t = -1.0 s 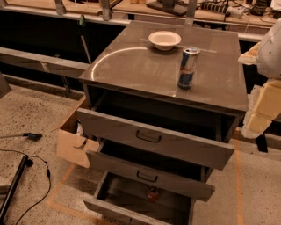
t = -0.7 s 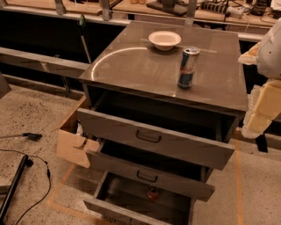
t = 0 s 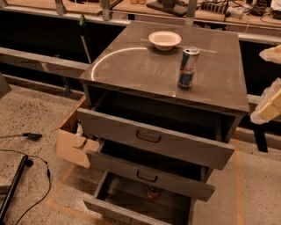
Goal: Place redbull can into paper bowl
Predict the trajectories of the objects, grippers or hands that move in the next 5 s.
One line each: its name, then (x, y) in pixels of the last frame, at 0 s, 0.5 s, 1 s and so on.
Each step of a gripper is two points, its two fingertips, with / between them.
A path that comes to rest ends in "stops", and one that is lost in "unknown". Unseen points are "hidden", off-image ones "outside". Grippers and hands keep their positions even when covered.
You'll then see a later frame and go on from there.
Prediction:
blue and silver Red Bull can: (188, 68) (188, 68) (188, 68) (188, 68) (188, 68) (188, 68) (188, 68) (188, 67) (187, 64) (191, 47) (194, 30)
robot gripper with yellow fingers: (254, 119)/(261, 54) (241, 104)/(259, 50) (233, 98)/(256, 50) (229, 97)/(253, 51) (212, 94)/(241, 52) (201, 90)/(231, 53) (187, 83)/(218, 54) (180, 74)/(203, 55) (178, 63)/(189, 54) (182, 46)/(192, 37) (185, 28)/(195, 21)

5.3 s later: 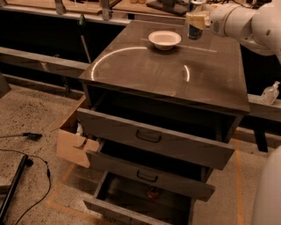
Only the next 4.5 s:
blue and silver Red Bull can: (197, 18) (189, 16) (181, 15) (176, 17) (173, 20) (169, 25) (166, 29) stops
robot gripper with yellow fingers: (187, 17)/(198, 10) (180, 13)/(190, 8) (172, 12)/(182, 7) (167, 14)/(177, 9) (164, 17)/(174, 13) (155, 20)/(173, 13) (147, 24)/(171, 13) (144, 26)/(173, 13) (151, 26)/(181, 11) (159, 25)/(188, 11)

